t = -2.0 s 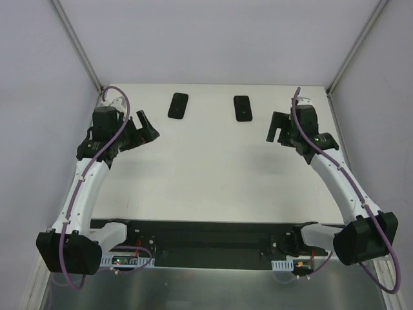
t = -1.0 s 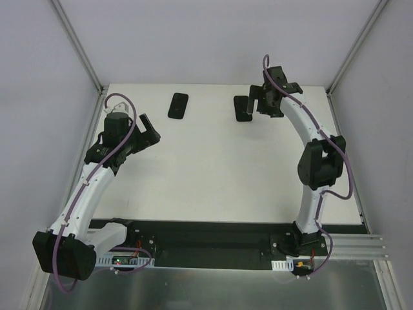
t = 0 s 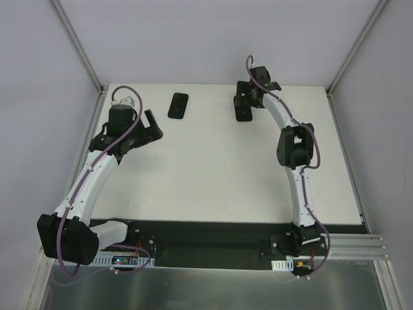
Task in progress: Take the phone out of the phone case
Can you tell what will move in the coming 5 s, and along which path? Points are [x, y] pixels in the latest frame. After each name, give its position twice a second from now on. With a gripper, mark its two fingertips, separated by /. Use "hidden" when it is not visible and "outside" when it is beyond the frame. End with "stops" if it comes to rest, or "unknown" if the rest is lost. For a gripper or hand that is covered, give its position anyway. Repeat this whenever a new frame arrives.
black phone: [243, 108] [243, 108] [243, 108] [243, 108] [243, 109] [243, 112] [244, 145] [241, 161] [241, 160] [244, 168] [244, 168]
black phone case: [243, 108] [243, 108] [243, 108] [243, 108] [243, 109] [243, 112] [244, 145] [241, 161] [241, 160] [244, 168] [244, 168]
robot's left gripper: [142, 140]/[163, 133] [142, 141]/[163, 133] [142, 141]/[163, 133] [141, 140]/[163, 133] [141, 139]/[162, 131] [141, 137]/[163, 130] [146, 140]/[168, 134] [148, 145]/[169, 139] [146, 146]/[168, 140] [183, 161]/[198, 152] [206, 166]/[219, 154]
robot's right gripper: [238, 105]/[256, 107] [235, 112]/[253, 113] [237, 112]/[255, 113] [236, 114]/[254, 116] [238, 117]/[252, 118] [238, 121]/[252, 123] [238, 157]/[253, 158] [233, 173]/[254, 172] [234, 168]/[248, 167] [233, 172]/[246, 171] [231, 173]/[251, 172]

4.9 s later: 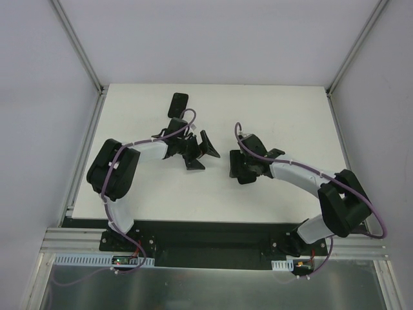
black phone: [244, 168] [244, 168] [244, 168] [242, 166] [236, 168] [234, 168] [232, 169] [223, 162] [213, 159] [212, 156] [221, 158]
black phone case: [244, 168] [244, 168] [244, 168] [242, 166] [236, 168] [234, 168] [232, 169] [223, 162] [213, 159] [212, 156] [221, 158]
robot's left gripper: [206, 166]/[220, 155] [200, 160]/[214, 150] [197, 162]/[212, 152] [199, 163]/[214, 153] [212, 162]/[227, 153] [219, 162]/[231, 154] [231, 161]/[232, 161] [221, 155]/[223, 154] [218, 156]/[219, 155] [217, 155]/[218, 153] [208, 153]/[222, 140]
robot's right gripper: [230, 175]/[244, 174] [235, 174]/[255, 170] [237, 176]/[253, 173] [237, 176]/[253, 174] [230, 176]/[244, 175] [227, 176]/[241, 175] [225, 177]/[240, 177] [226, 171]/[247, 166] [214, 178]/[232, 166] [223, 171]/[224, 170] [230, 168]/[231, 167]

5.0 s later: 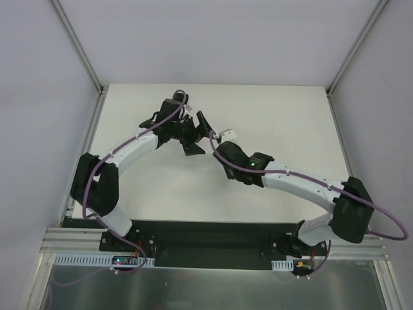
black phone: [222, 158] [218, 152] [214, 145] [210, 139] [208, 139] [202, 139] [201, 141] [206, 140] [206, 138] [205, 133] [205, 131]
black phone case: [222, 158] [218, 152] [214, 145] [210, 139] [208, 139] [202, 139] [201, 141] [206, 140] [206, 138] [205, 133] [205, 131]
robot's left gripper: [206, 151]/[219, 137] [200, 147]/[208, 137] [206, 141]/[206, 134] [209, 138]/[208, 135] [209, 136]/[209, 135] [202, 138]/[203, 137] [200, 139]/[200, 137] [205, 137]/[206, 136] [205, 136]/[206, 135] [205, 132]/[206, 132] [207, 125]/[207, 124]
robot's right gripper: [231, 168]/[233, 167] [229, 158]/[231, 158] [220, 151]/[221, 151] [216, 151]/[216, 151] [212, 151]/[214, 154] [213, 153]/[220, 157] [211, 157]/[221, 160] [222, 154]/[227, 156] [219, 151]/[219, 152] [219, 149]/[218, 149] [213, 144]/[213, 145]

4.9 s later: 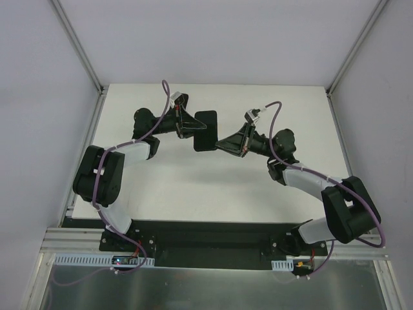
robot's right gripper: [215, 144]/[215, 144] [211, 150]/[211, 150] [211, 160]/[211, 160] [208, 163]/[212, 159] [212, 155]/[218, 152] [214, 151]/[219, 148] [214, 150]/[220, 148] [213, 149]/[219, 147] [213, 148]/[219, 147] [209, 147]/[216, 147] [209, 143]/[213, 145]

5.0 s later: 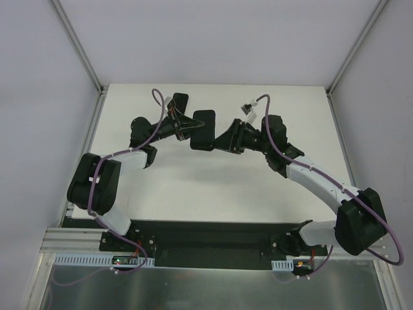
black phone: [203, 130] [201, 131] [201, 130] [220, 133] [238, 151] [238, 164] [233, 167] [229, 168] [227, 169] stops
black phone case: [203, 130] [201, 131] [201, 130] [220, 133] [238, 151] [238, 164] [233, 167] [229, 168] [228, 169] stops
robot's left gripper: [205, 126]/[204, 125] [204, 127]/[204, 126] [204, 126]/[204, 125] [210, 150]/[213, 144] [202, 151]/[213, 146] [202, 169]/[220, 167] [209, 172]/[226, 170] [215, 170]/[231, 167] [216, 170]/[231, 167] [215, 169]/[229, 168] [215, 170]/[226, 169]
robot's right gripper: [209, 144]/[213, 145] [202, 145]/[204, 149] [202, 142]/[203, 142] [219, 145]/[219, 145] [239, 163]/[240, 164] [240, 174]/[241, 175] [233, 175]/[234, 175] [231, 177]/[232, 177] stops

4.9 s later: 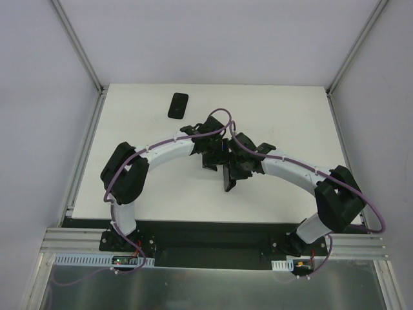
black phone: [229, 171] [226, 172] [225, 173] [225, 173] [225, 173] [226, 173] [221, 174] [216, 174] [210, 175] [198, 180] [202, 166]
black phone case: [230, 171] [226, 172] [226, 173] [226, 173] [226, 173] [228, 173] [234, 171] [240, 168] [246, 167] [252, 167] [275, 164]
robot's left gripper: [215, 170]/[227, 168] [210, 172]/[221, 171] [211, 174]/[219, 173] [220, 174]/[224, 174] [217, 173]/[221, 172] [218, 173]/[221, 173] [216, 174]/[219, 174] [218, 174]/[221, 174] [204, 176]/[206, 176] [195, 179]/[197, 179] [199, 167]/[201, 167]
robot's right gripper: [231, 178]/[233, 178] [225, 181]/[226, 181] [222, 181]/[223, 181] [226, 181]/[228, 182] [225, 180]/[226, 180] [228, 179]/[229, 179] [227, 178]/[228, 179] [230, 178]/[231, 178] [250, 174]/[251, 174] [256, 174]/[257, 174] [276, 171]/[277, 171]

